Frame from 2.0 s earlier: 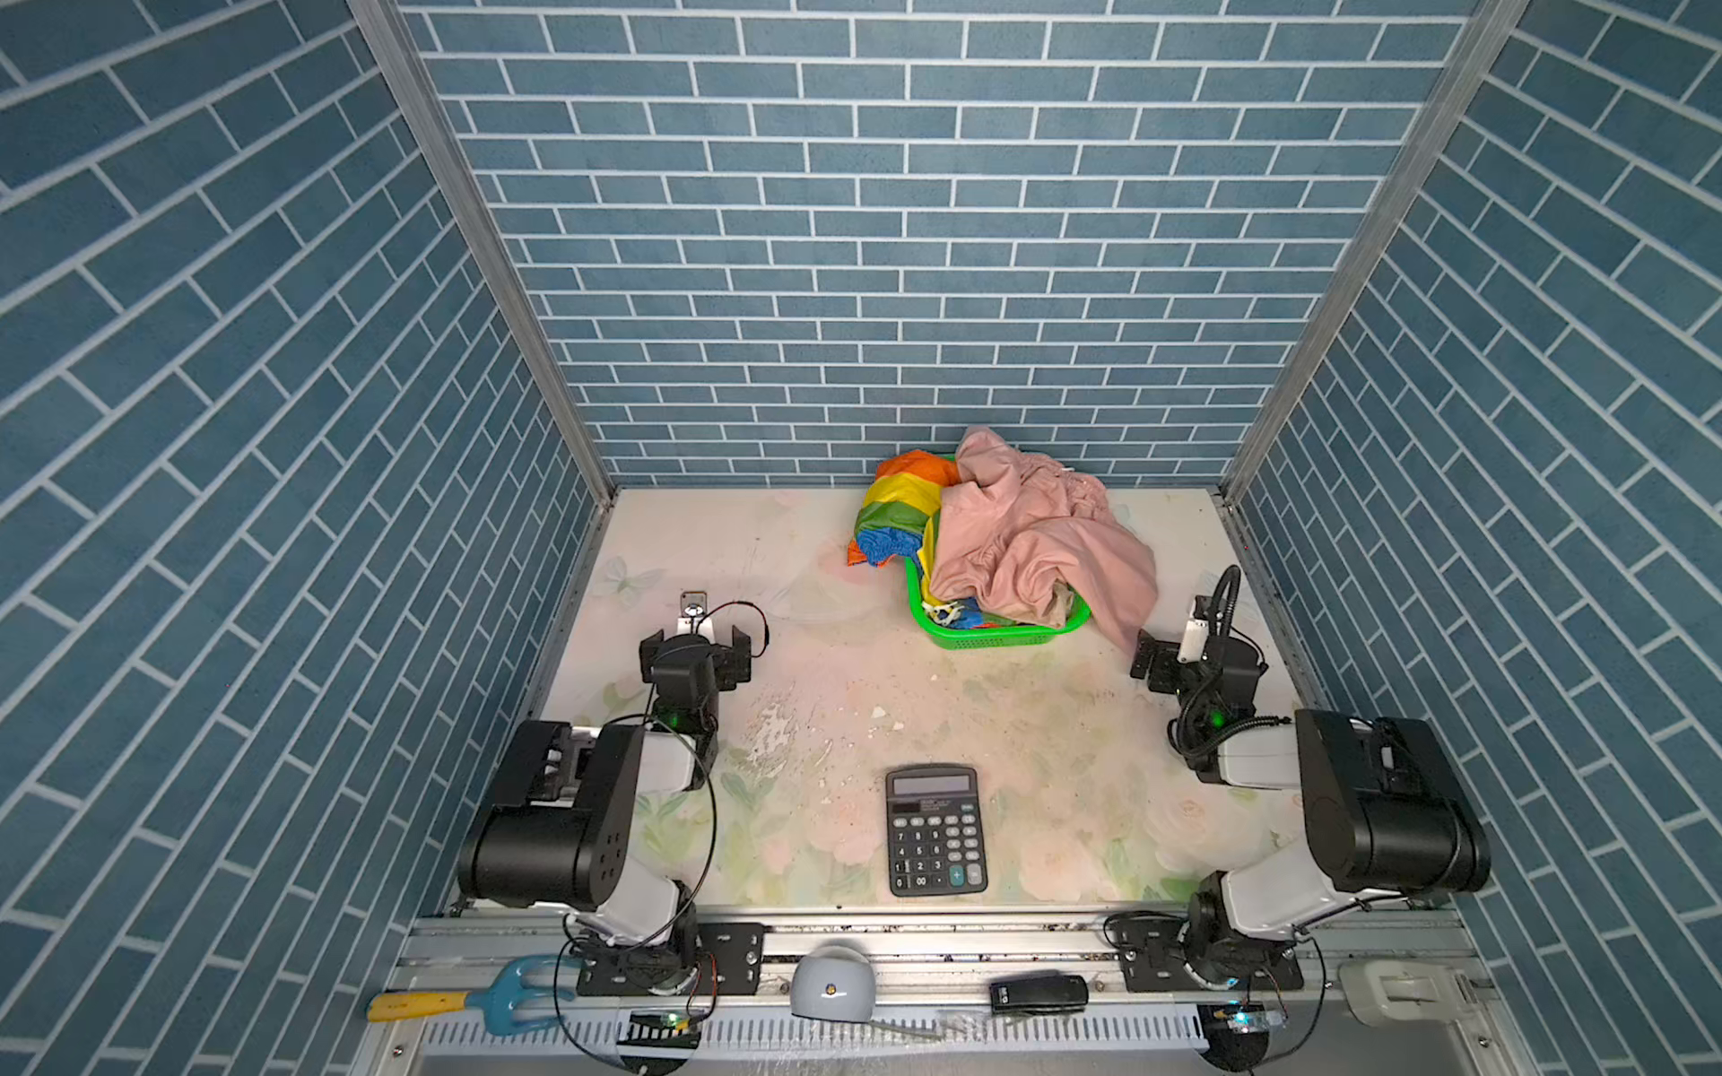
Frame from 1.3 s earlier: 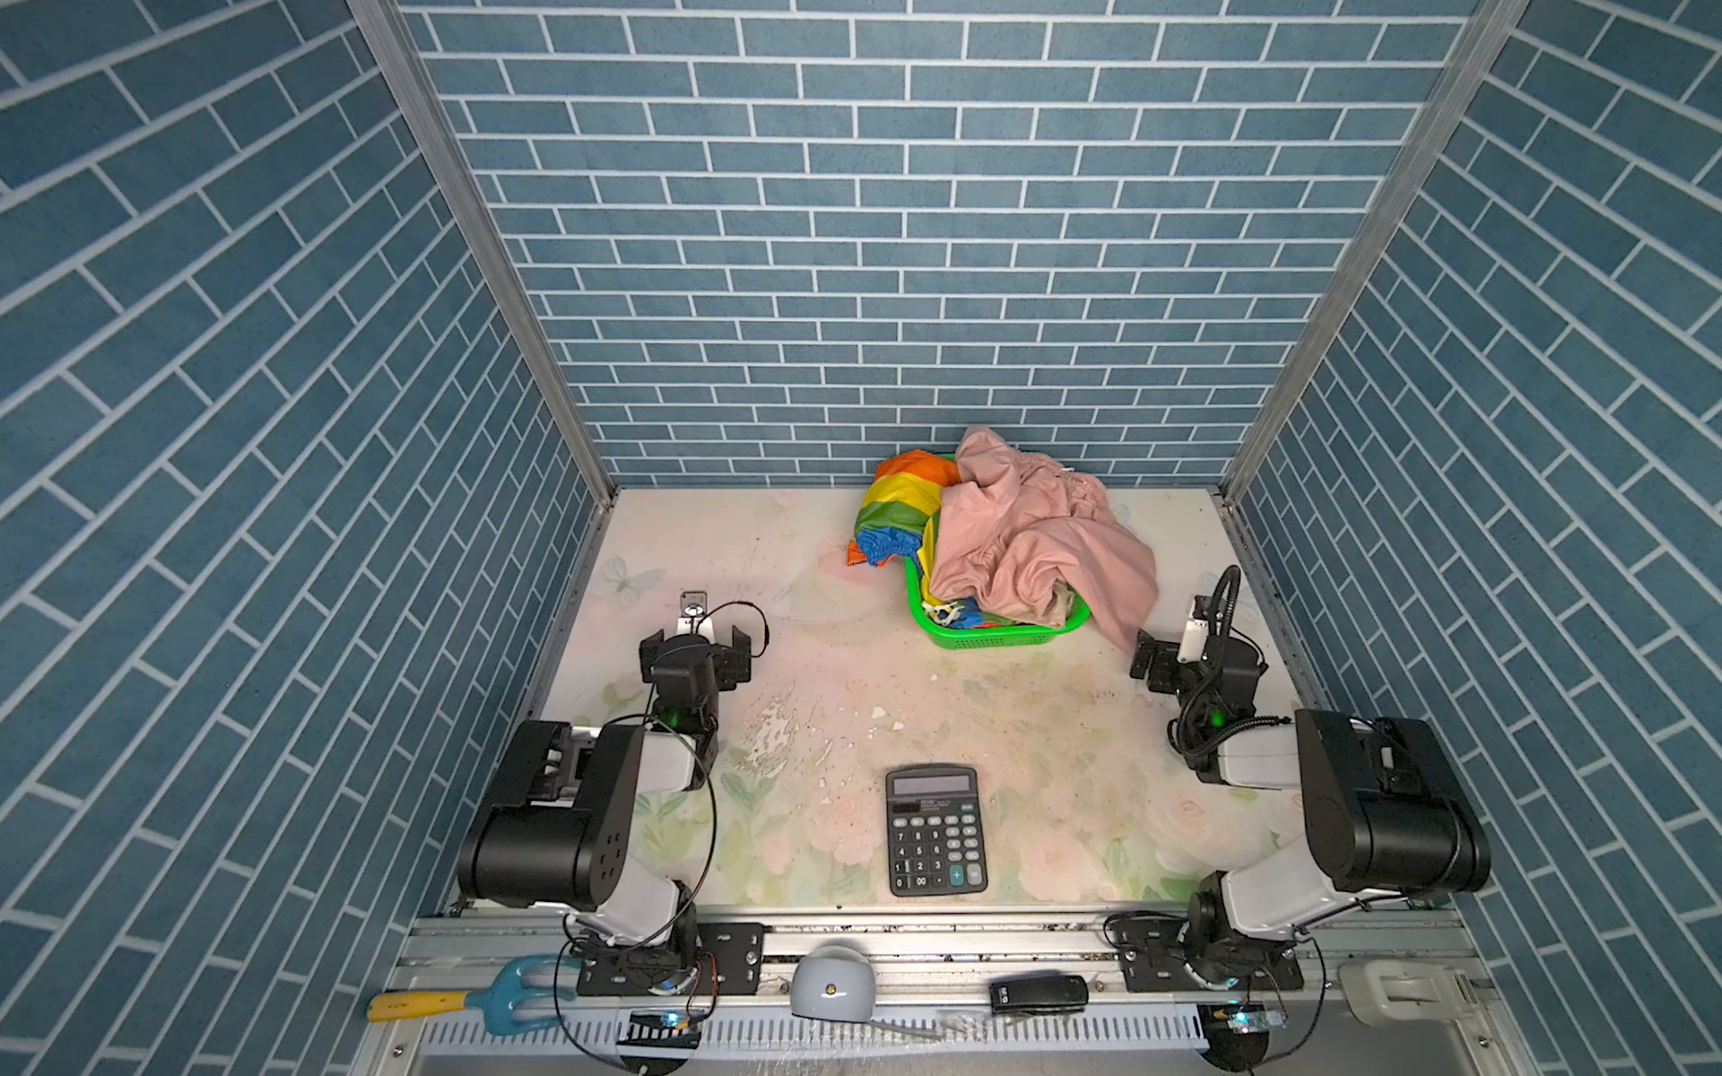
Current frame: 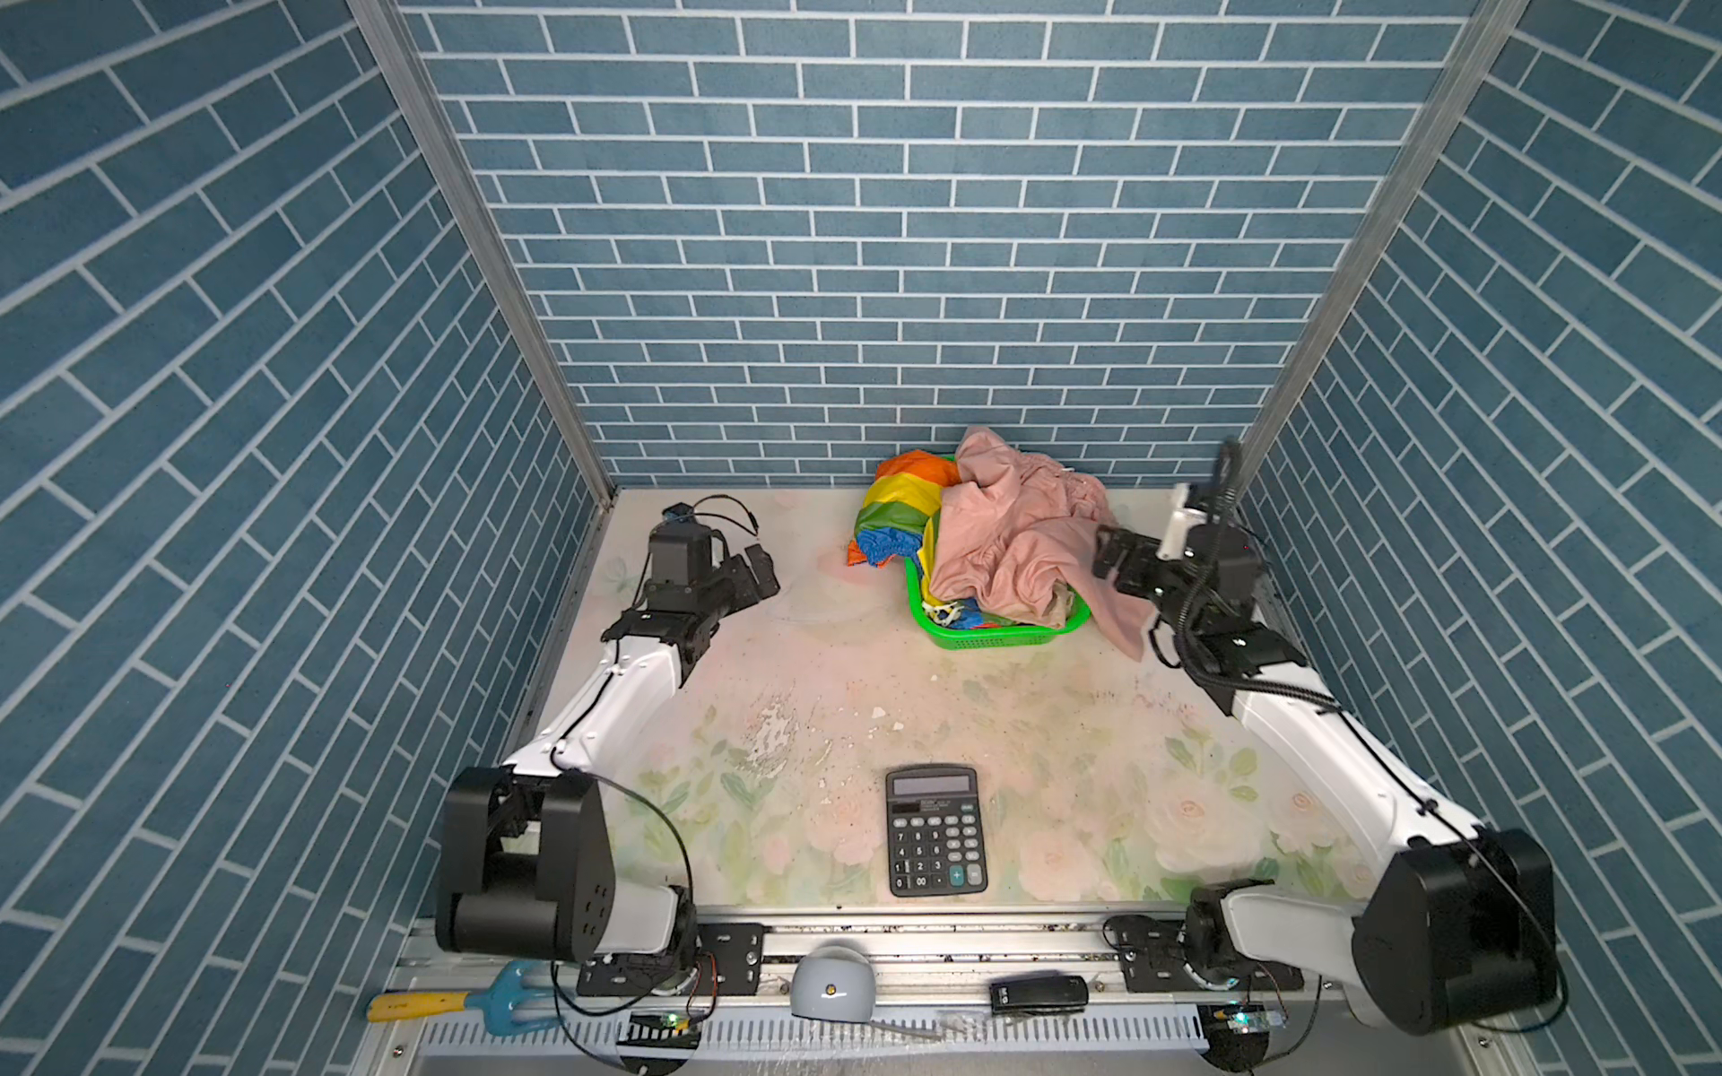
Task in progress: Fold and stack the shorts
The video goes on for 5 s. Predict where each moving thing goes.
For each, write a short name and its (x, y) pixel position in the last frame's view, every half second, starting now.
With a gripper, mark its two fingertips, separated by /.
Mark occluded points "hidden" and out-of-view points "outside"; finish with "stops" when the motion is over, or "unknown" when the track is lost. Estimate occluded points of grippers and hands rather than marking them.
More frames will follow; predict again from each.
pink shorts: (1036, 538) (1036, 538) (1041, 535) (1087, 526) (1196, 530) (1204, 519) (1208, 519) (1186, 533) (1178, 527) (1125, 518) (931, 648)
green plastic basket: (995, 560) (995, 560) (1004, 560) (1065, 562) (1174, 567) (1186, 553) stops
rainbow striped shorts: (909, 508) (909, 508) (915, 510) (963, 516) (1073, 515) (1079, 508) stops
robot's left gripper: (716, 586)/(774, 562) (762, 616)/(818, 591) (763, 643)/(819, 617) (799, 634)/(858, 616) (857, 626)/(918, 616) (864, 620)/(925, 610) (881, 609)/(943, 604) (904, 581)/(971, 588) (907, 587)/(973, 595) (879, 565)/(947, 566) (781, 605)/(844, 585)
robot's right gripper: (1093, 529)/(1156, 544) (888, 559)/(945, 550) (897, 573)/(926, 565) (989, 582)/(996, 579) (1080, 585)/(1088, 583) (1101, 570)/(1108, 567) (1079, 551)/(1131, 545) (1127, 477)/(1187, 489) (1161, 489)/(1163, 489) (1010, 366)/(1012, 366) (888, 508)/(923, 505)

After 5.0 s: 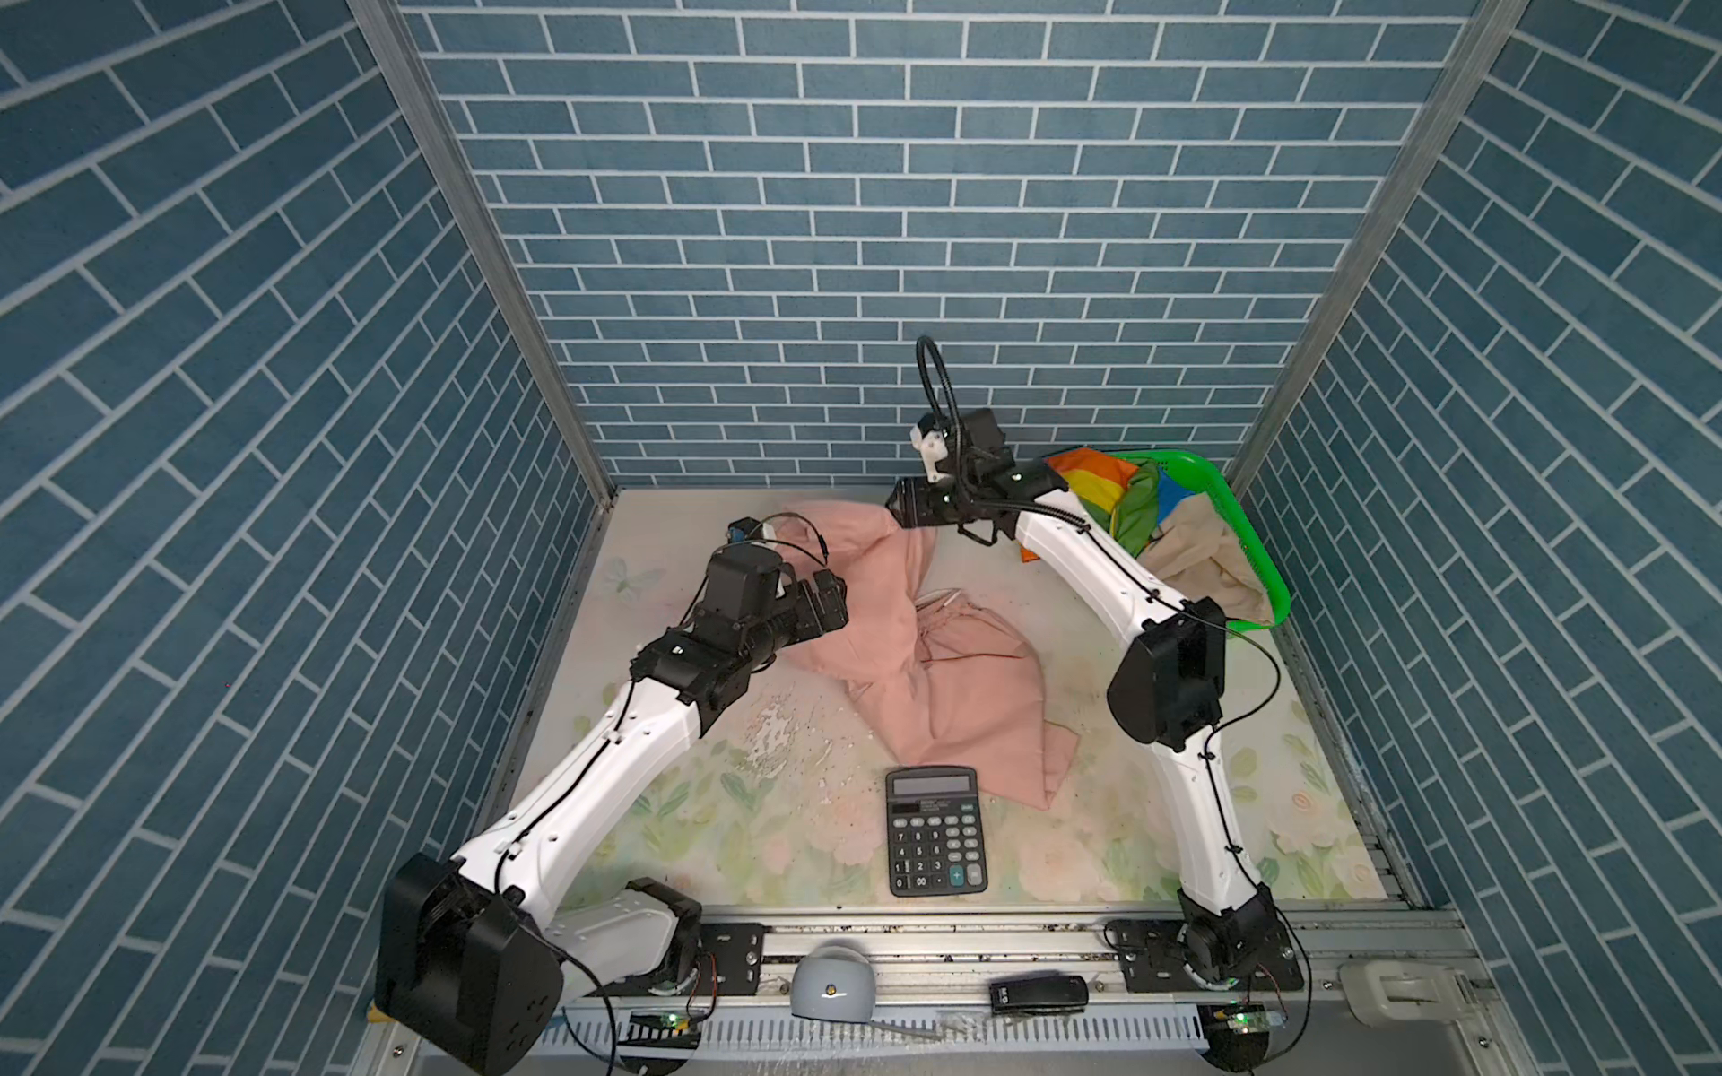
pink shorts: (931, 648) (931, 651) (931, 651) (929, 644) (926, 626) (922, 608) (915, 603) stops
robot's left gripper: (781, 605)/(844, 585) (788, 618)/(847, 597) (803, 636)/(859, 614) (807, 638)/(863, 615) (818, 571)/(874, 548) (825, 598)/(877, 571) (860, 613)/(906, 583) (944, 594)/(992, 568) (947, 595)/(997, 568) (958, 596)/(985, 583) (929, 532)/(932, 531)
robot's right gripper: (888, 507)/(923, 504) (968, 570)/(1025, 570) (995, 650)/(1039, 647) (999, 599)/(1000, 599) (952, 413)/(954, 413) (955, 592)/(956, 591) (982, 677)/(1023, 666) (1048, 657)/(1107, 660) (1079, 676)/(1143, 683) stops

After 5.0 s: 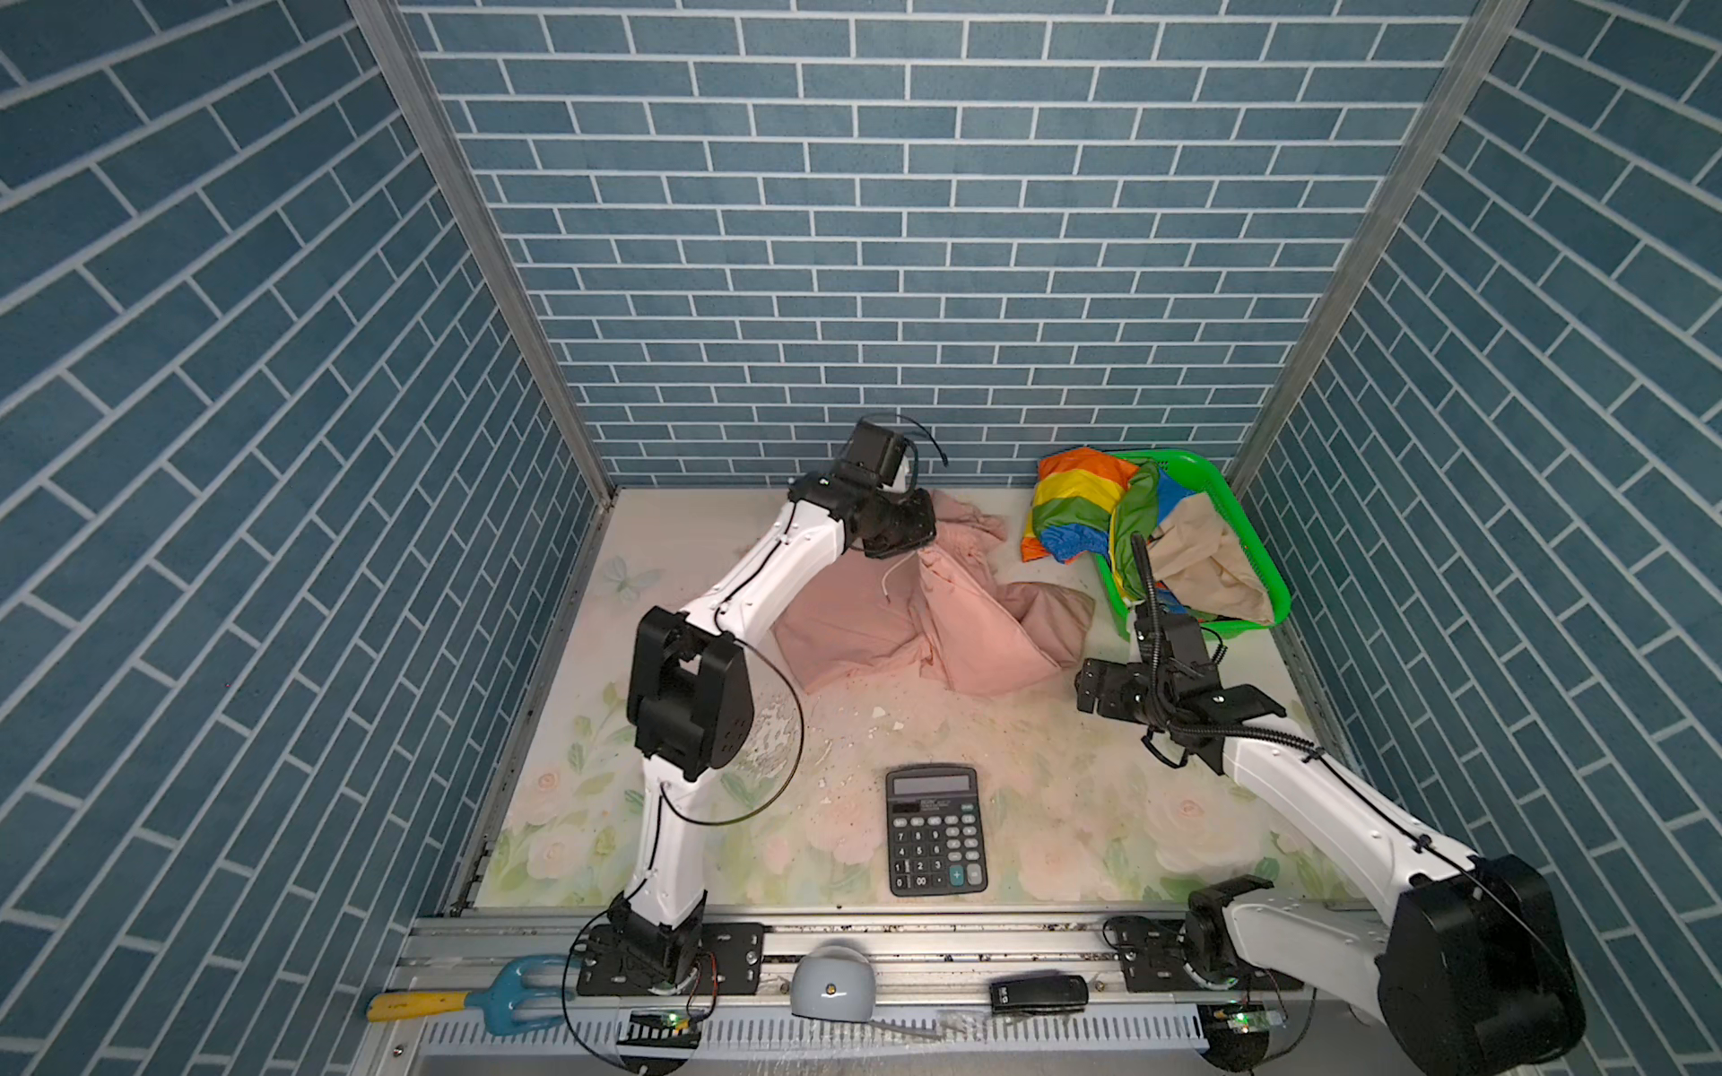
pink shorts: (912, 597) (869, 589) (872, 597) (871, 596) (869, 574) (882, 485) (882, 429) (878, 504) (888, 486) (895, 442) (896, 444)
robot's left gripper: (929, 533)/(932, 531) (813, 513)/(817, 512) (803, 529)/(807, 528) (796, 526)/(799, 525) (772, 480)/(776, 479) (727, 360)/(730, 358) (680, 278)/(683, 275) (718, 327)/(720, 324) (748, 372)/(750, 369) (730, 329)/(732, 326) (675, 228)/(677, 225)
robot's right gripper: (1078, 679)/(1139, 691) (1044, 611)/(1093, 640) (1041, 600)/(1071, 645) (1011, 618)/(1025, 653) (1056, 541)/(1057, 543) (1107, 345)/(1108, 346) (1171, 272)/(1172, 273) (1119, 330)/(1120, 331) (1090, 363)/(1090, 364) (1122, 329)/(1123, 330) (1245, 251)/(1246, 251)

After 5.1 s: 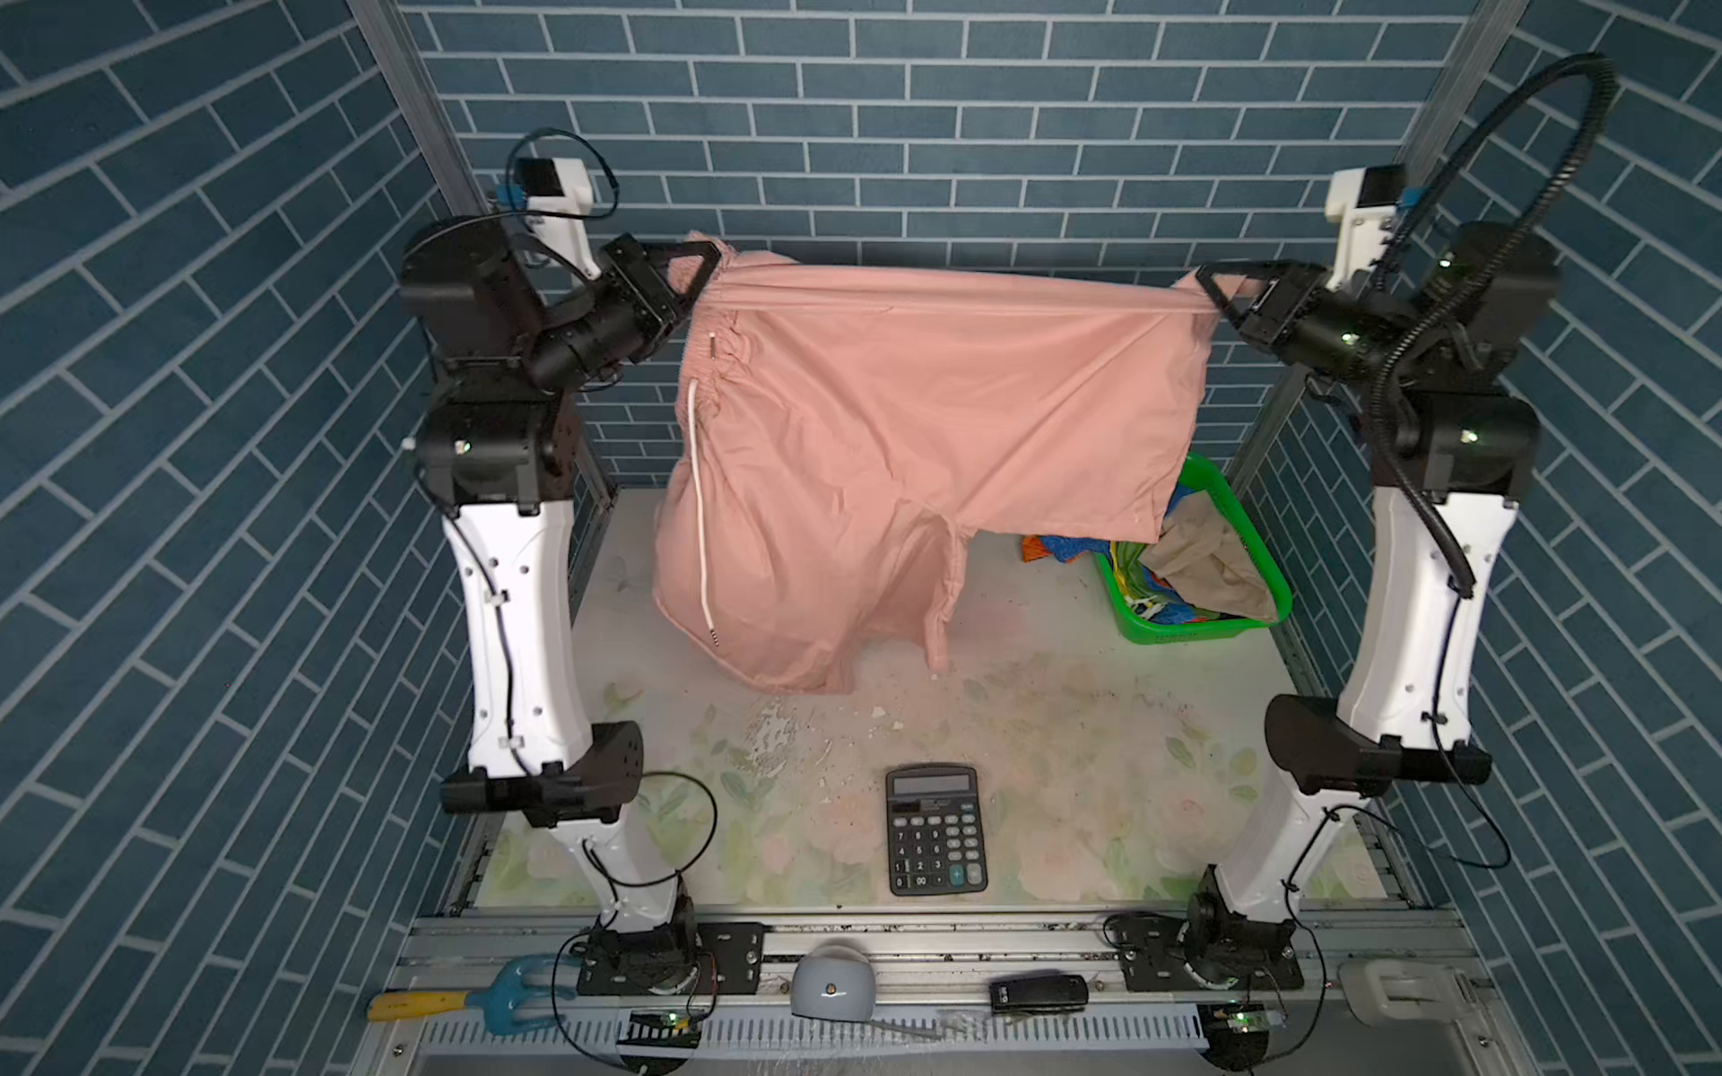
pink shorts: (896, 447) (893, 486) (912, 410) (899, 468) (866, 527) (883, 506) (890, 523) (897, 540) (904, 557) (886, 572) (854, 595)
robot's left gripper: (700, 255)/(701, 252) (726, 337)/(728, 334) (668, 240)/(670, 237) (723, 291)/(725, 288) (751, 406)/(753, 403) (751, 405)/(753, 402) (702, 289)/(704, 287) (739, 272)/(741, 269) (778, 430)/(780, 427) (741, 454)/(744, 452) (694, 530)/(696, 526)
robot's right gripper: (1204, 276)/(1204, 277) (1108, 355)/(1108, 356) (1265, 249)/(1266, 250) (1157, 298)/(1158, 298) (1066, 406)/(1067, 406) (1079, 380)/(1080, 381) (1192, 269)/(1193, 269) (1191, 265)/(1192, 266) (1077, 396)/(1078, 396) (1016, 456)/(1018, 456) (933, 599)/(934, 599)

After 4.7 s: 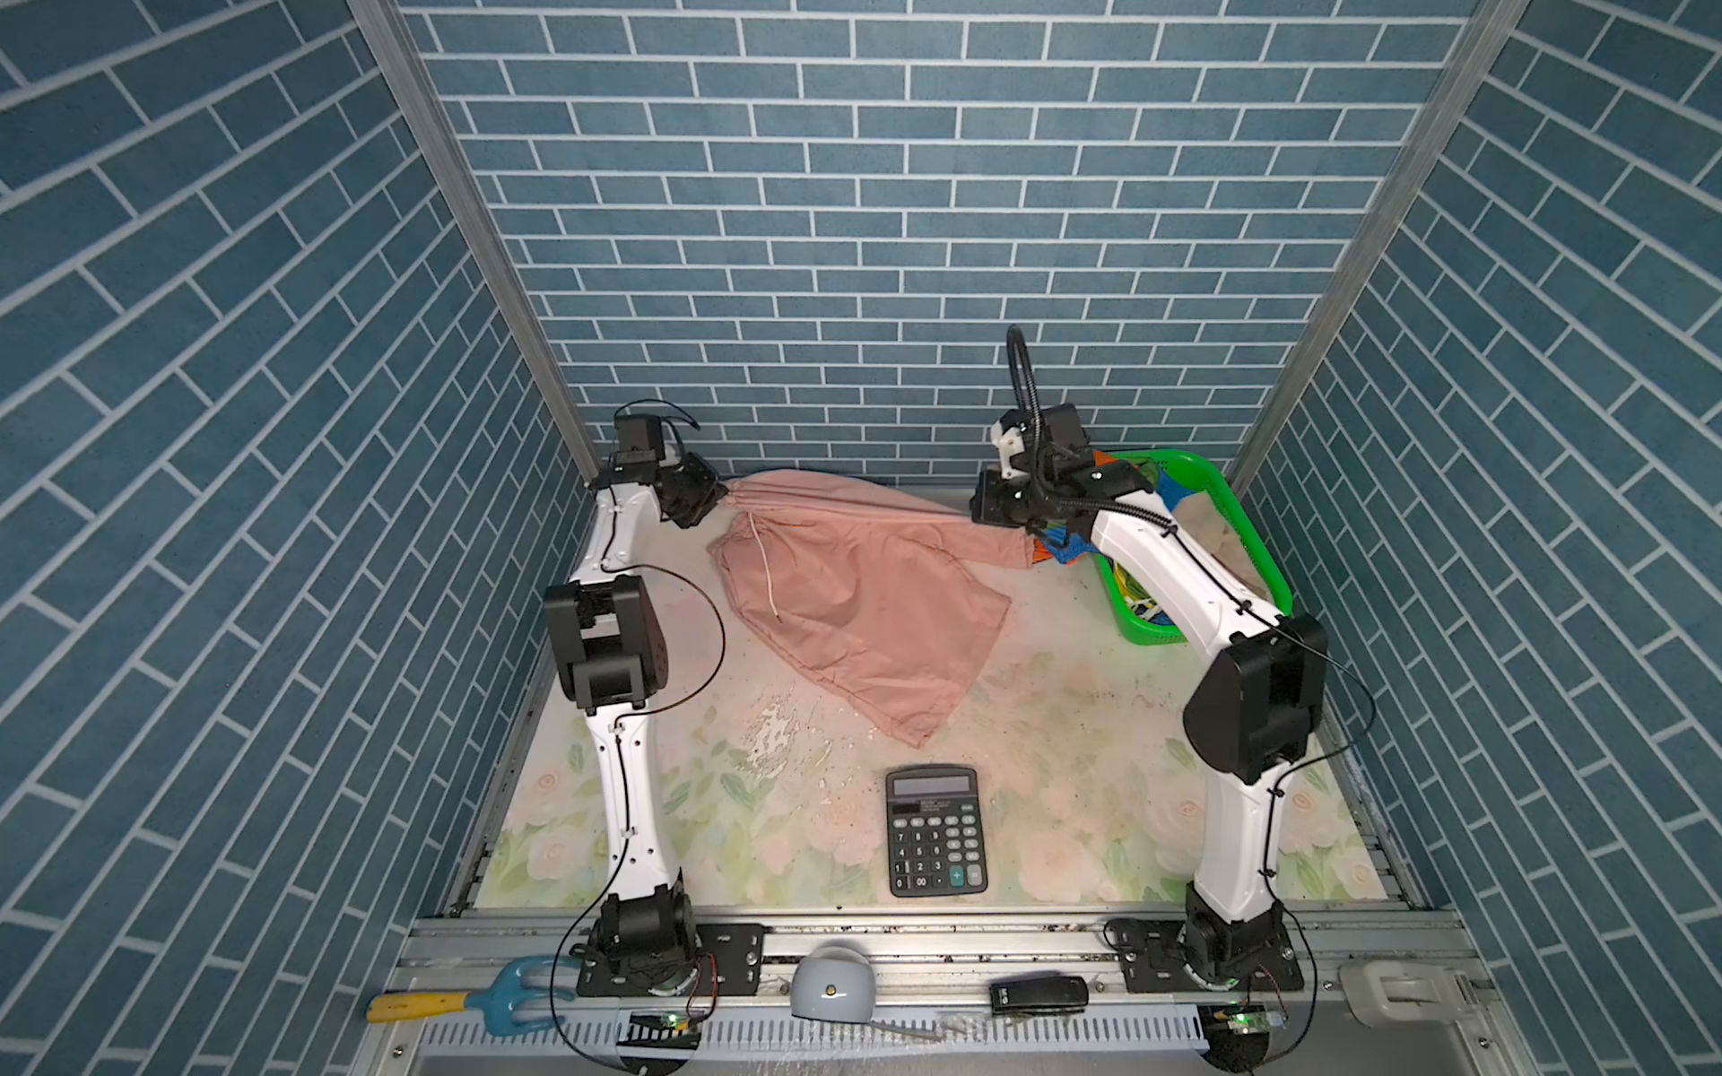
pink shorts: (872, 584) (842, 603) (847, 608) (863, 602) (878, 591) (878, 591) (877, 592) (877, 592) (877, 592) (880, 593) (891, 598)
robot's left gripper: (722, 492)/(723, 489) (687, 533)/(689, 530) (692, 579)/(695, 576) (711, 601)/(713, 598) (725, 603)/(728, 600) (706, 584)/(717, 572) (684, 595)/(713, 568) (745, 545)/(794, 517) (745, 600)/(794, 572) (739, 627)/(786, 595) (757, 660)/(806, 626)
robot's right gripper: (972, 504)/(974, 504) (922, 641)/(923, 641) (939, 675)/(940, 675) (983, 631)/(984, 631) (1003, 612)/(1005, 612) (1000, 659)/(1015, 659) (996, 671)/(1029, 672) (1009, 654)/(1049, 663) (988, 666)/(1022, 679) (1006, 672)/(1011, 673) (1041, 661)/(1042, 661)

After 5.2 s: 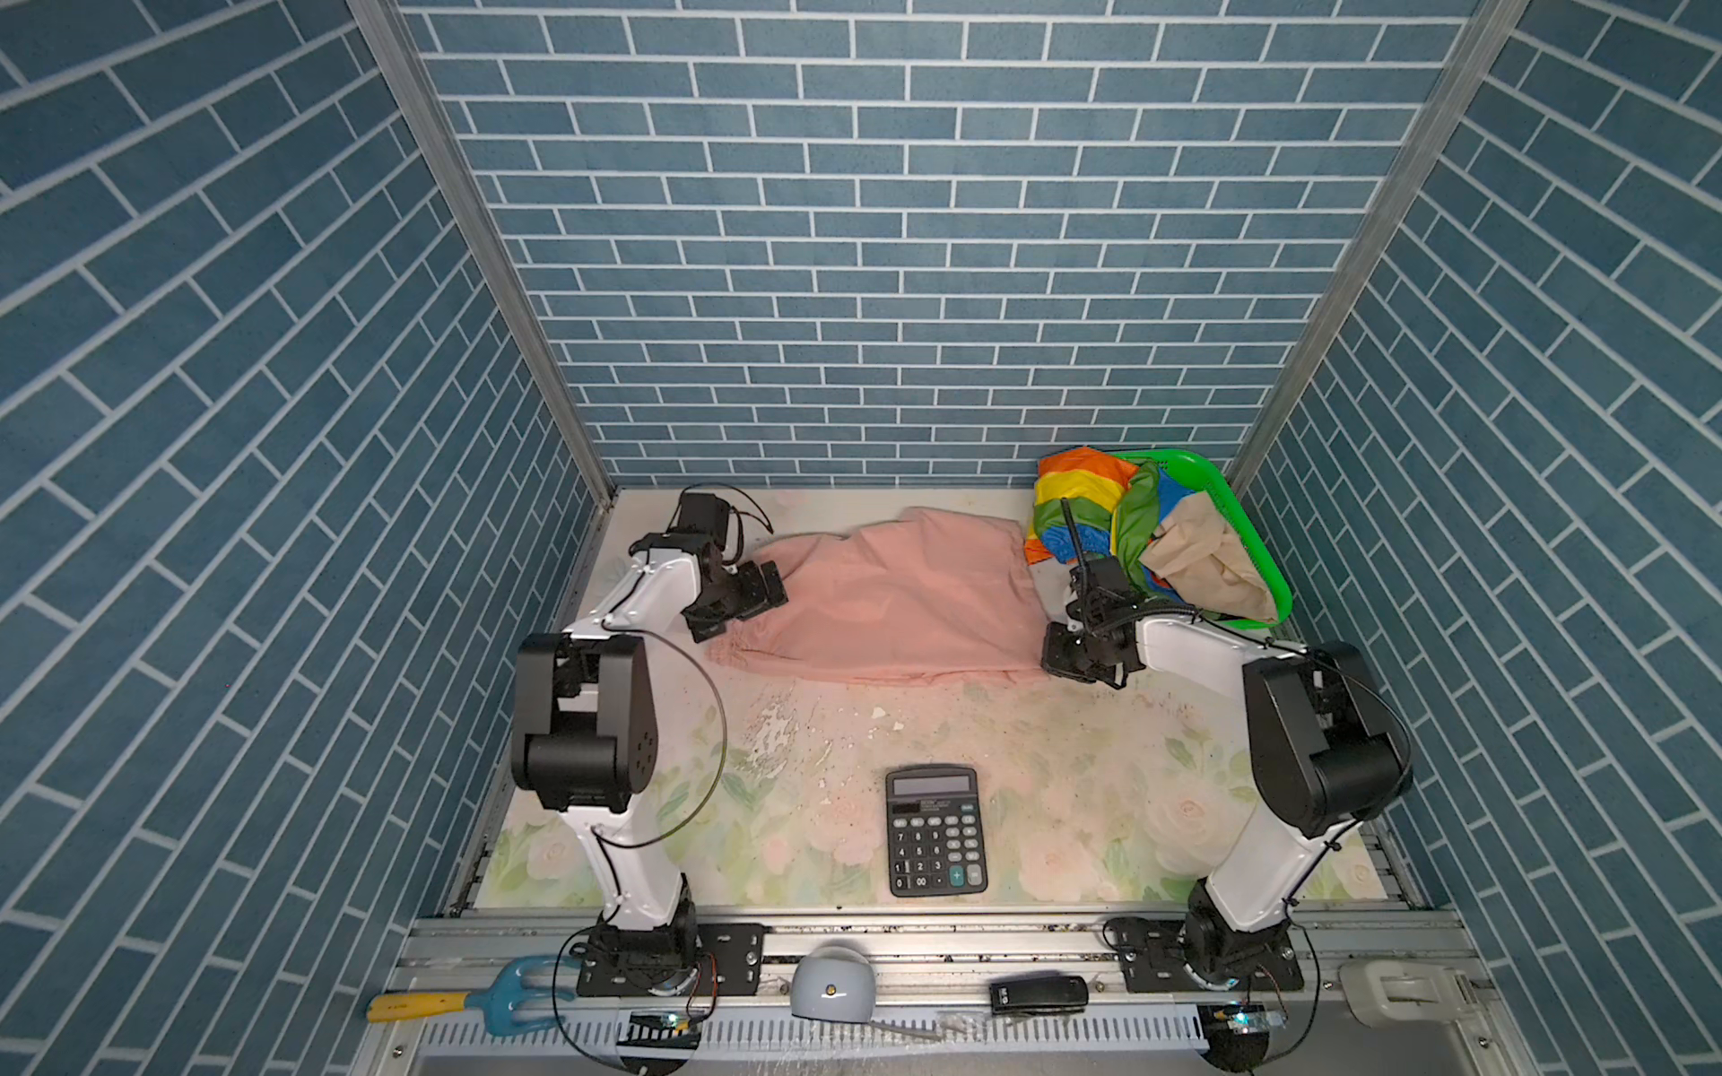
robot's left gripper: (727, 625)/(783, 599) (706, 625)/(761, 605) (717, 621)/(762, 606) (742, 619)/(745, 618) (735, 613)/(740, 613) (748, 570)/(753, 570) stops
robot's right gripper: (1043, 662)/(1058, 665) (1013, 628)/(1068, 635) (1008, 649)/(1062, 655) (1007, 653)/(1060, 661) (1000, 637)/(1051, 649) (862, 525)/(896, 546) (812, 504)/(839, 528) (826, 501)/(852, 525) (843, 512)/(876, 539) (827, 644)/(867, 663) (850, 632)/(891, 651)

